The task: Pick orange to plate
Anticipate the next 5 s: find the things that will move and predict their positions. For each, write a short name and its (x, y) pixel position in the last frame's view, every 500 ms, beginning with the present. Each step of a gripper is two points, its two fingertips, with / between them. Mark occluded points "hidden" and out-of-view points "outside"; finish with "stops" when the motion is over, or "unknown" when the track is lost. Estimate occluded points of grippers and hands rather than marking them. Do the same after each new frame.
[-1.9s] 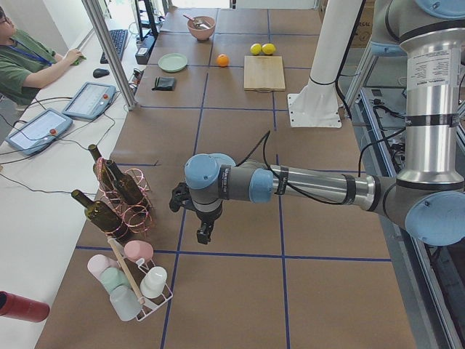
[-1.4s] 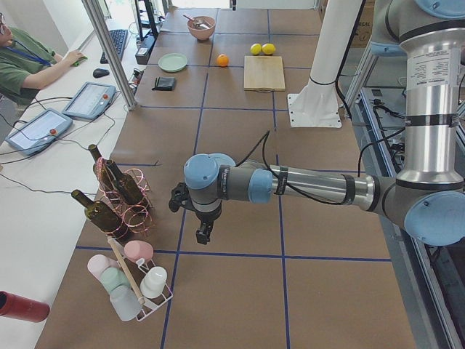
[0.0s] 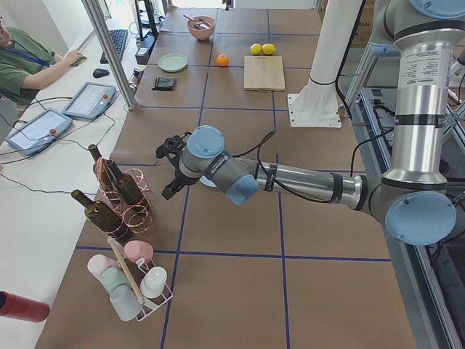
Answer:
light blue plate: (216, 170) (216, 170) (216, 170) (217, 168) (217, 166) (218, 166) (218, 166) (218, 163) (217, 158) (216, 152) (215, 134)
robot's left gripper: (169, 195)/(188, 179) (189, 194)/(197, 176) (206, 194)/(210, 176) (211, 198)/(212, 186) (210, 190)/(212, 180) (212, 186)/(213, 176) (213, 187)/(214, 179) (214, 182)/(215, 177) (214, 182)/(215, 179) (215, 176)/(215, 175) (207, 144)/(207, 143)

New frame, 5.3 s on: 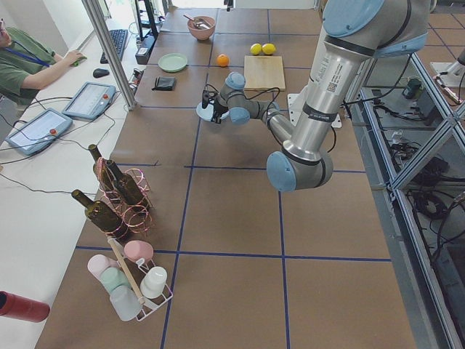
orange: (222, 60) (222, 60) (222, 60) (222, 60) (222, 60) (222, 60) (222, 60) (222, 60) (221, 60) (221, 64) (219, 82)
robot's left gripper: (213, 122)/(213, 121) (218, 117)/(218, 117) (220, 119)/(220, 112) (209, 125)/(215, 111) (194, 165)/(202, 147) (196, 243)/(207, 220) (204, 260)/(214, 236) stops
robot's right gripper: (229, 15)/(226, 10) (229, 15)/(226, 10) (228, 15)/(225, 9) (228, 18)/(223, 13) (226, 32)/(222, 27) (226, 51)/(223, 44) (226, 63)/(223, 54) (225, 68)/(222, 60) (225, 68)/(222, 61) (222, 70)/(221, 64) (219, 90)/(220, 83)

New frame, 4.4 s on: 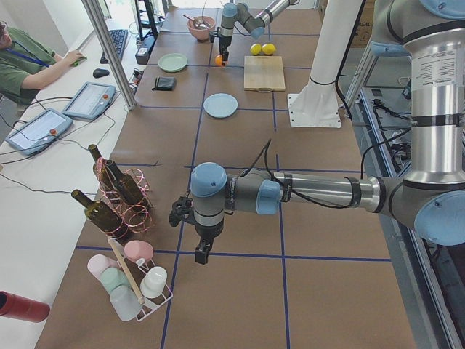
orange: (221, 60) (220, 78) (219, 94) (221, 100) stops
robot's left gripper: (204, 261)/(215, 236) (204, 260)/(214, 236) (204, 259)/(214, 235) (204, 259)/(214, 234) (204, 259)/(214, 234) (204, 256)/(215, 231) (212, 249)/(221, 224) (213, 249)/(222, 224) (213, 249)/(222, 224) (215, 251)/(224, 226) (223, 253)/(231, 227)
robot's right gripper: (223, 69)/(221, 62) (220, 85)/(220, 78) (219, 104)/(220, 95) (221, 109)/(222, 100) (220, 108)/(220, 97) (206, 86)/(206, 76) (199, 47)/(196, 39) (203, 17)/(201, 10) (225, 11)/(223, 5) (232, 10)/(230, 4) (234, 11)/(233, 5)

